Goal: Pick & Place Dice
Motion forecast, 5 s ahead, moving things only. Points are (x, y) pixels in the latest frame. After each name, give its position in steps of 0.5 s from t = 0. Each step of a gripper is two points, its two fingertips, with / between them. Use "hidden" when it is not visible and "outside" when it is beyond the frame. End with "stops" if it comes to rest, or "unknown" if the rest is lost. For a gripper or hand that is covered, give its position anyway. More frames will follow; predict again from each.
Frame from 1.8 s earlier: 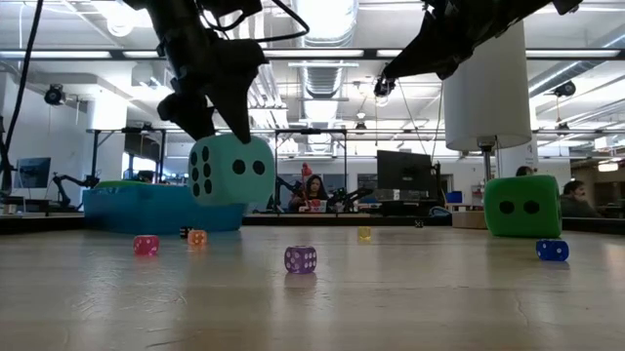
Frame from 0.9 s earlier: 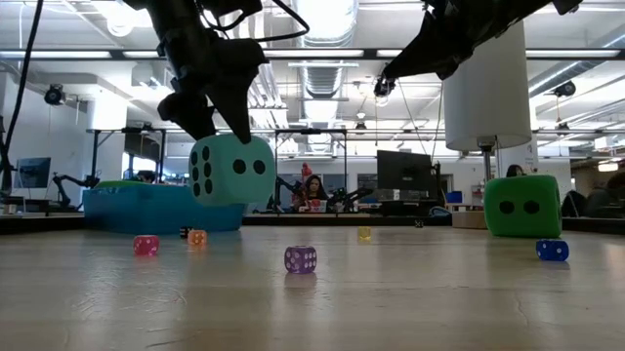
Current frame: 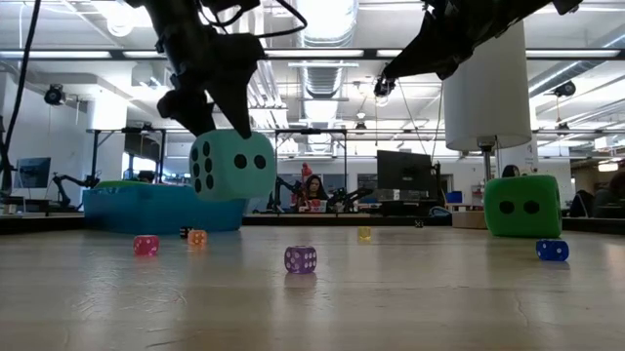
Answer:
large mint foam die: (232, 165) (217, 132) (186, 139) (162, 145) (148, 150) (148, 161) (148, 171) (148, 181) (143, 182) (141, 194) (140, 204)
robot's left gripper: (221, 151)/(247, 137) (204, 123)/(228, 103) (168, 127)/(192, 116) (155, 132)/(179, 128) (142, 131)/(167, 135) (147, 145)/(171, 151) (142, 161)/(166, 168) (142, 161)/(166, 168) (136, 162)/(161, 169) stops

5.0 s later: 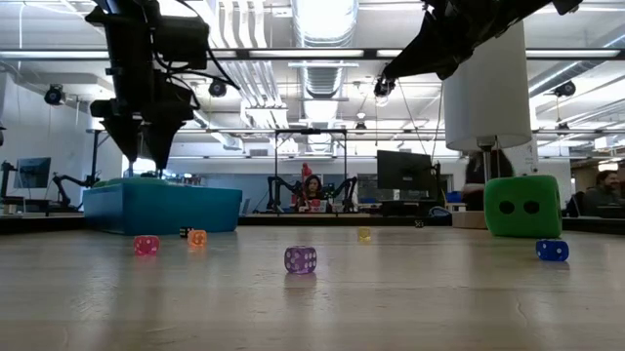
large green foam die: (522, 207) (522, 207) (522, 207) (522, 207) (522, 207) (522, 207) (522, 207) (520, 207) (514, 207) (508, 207) (491, 207)
robot's left gripper: (134, 163)/(162, 169) (163, 142)/(190, 138) (180, 106)/(196, 96) (182, 92)/(192, 73) stops
robot's right gripper: (386, 76)/(386, 76) (386, 76)/(386, 76) (386, 76)/(386, 76) (386, 76)/(386, 76) (417, 116)/(417, 116) (456, 146)/(456, 146) (521, 170)/(521, 170) (546, 168)/(546, 168) (561, 171)/(561, 171) (571, 190)/(571, 190) (530, 208)/(530, 208)

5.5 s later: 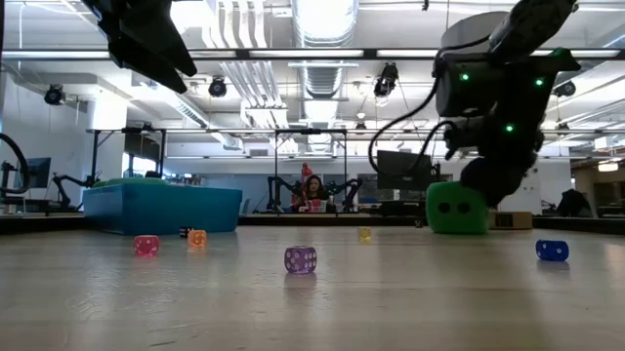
large green foam die: (457, 208) (417, 208) (394, 208) (394, 208) (394, 208) (391, 208) (378, 207) (365, 207) (338, 207) (298, 207) (292, 206)
robot's right gripper: (490, 204)/(490, 204) (425, 198)/(425, 198) (434, 182)/(434, 182) (439, 158)/(439, 158) (431, 169)/(431, 169) (412, 179)/(412, 179) (400, 185)/(400, 185) (384, 182)/(384, 182) (356, 177)/(356, 177) (312, 172)/(312, 172) (311, 126)/(311, 126)

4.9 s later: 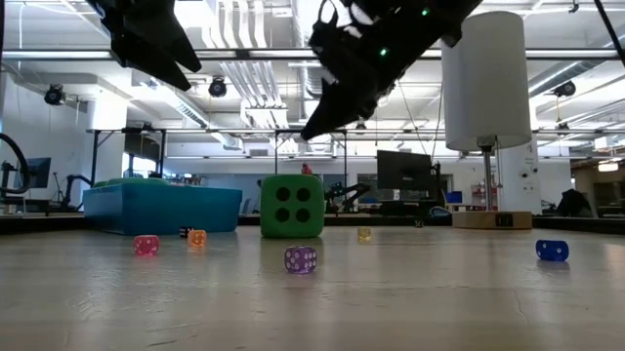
robot's left gripper: (191, 88)/(201, 69) (190, 92)/(201, 73) (218, 77)/(219, 58) (223, 82)/(224, 63) (256, 111)/(261, 96) (267, 118)/(277, 103) (275, 129)/(286, 119) (281, 143)/(292, 131) (286, 152)/(293, 148) (286, 170)/(295, 166) (284, 177)/(291, 175)
robot's right gripper: (304, 136)/(304, 136) (358, 77)/(358, 77) (410, 40)/(410, 40) stops

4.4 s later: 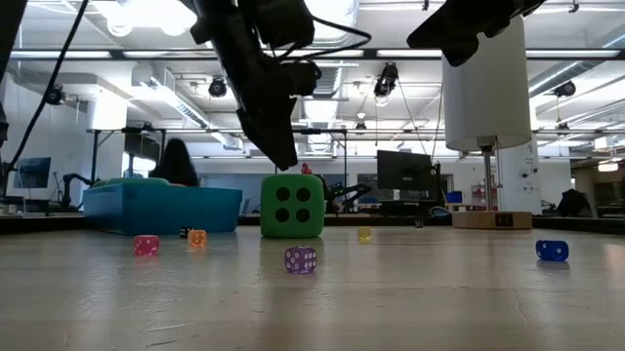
robot's left gripper: (286, 169)/(294, 165) (284, 175)/(292, 172) (282, 183)/(288, 183) (286, 182)/(293, 178) (293, 169)/(299, 162) (295, 176)/(303, 168) (295, 176)/(305, 166) (295, 181)/(305, 172) (297, 189)/(307, 183) stops

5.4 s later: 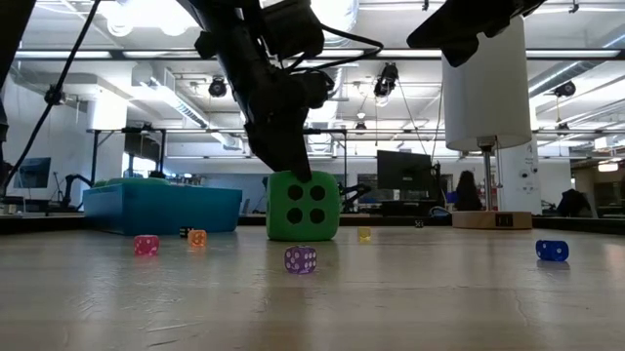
large green foam die: (303, 206) (303, 206) (300, 205) (298, 204) (296, 202) (298, 201) (299, 200) (299, 199) (298, 199) (296, 189) (284, 149)
robot's left gripper: (296, 190)/(306, 185) (296, 190)/(306, 186) (296, 190)/(305, 186) (297, 188)/(306, 184) (292, 181)/(301, 176) (293, 180)/(302, 175) (294, 179)/(303, 174) (293, 180)/(303, 174) (292, 180)/(303, 174) (293, 175)/(304, 168) (274, 133)/(284, 120)

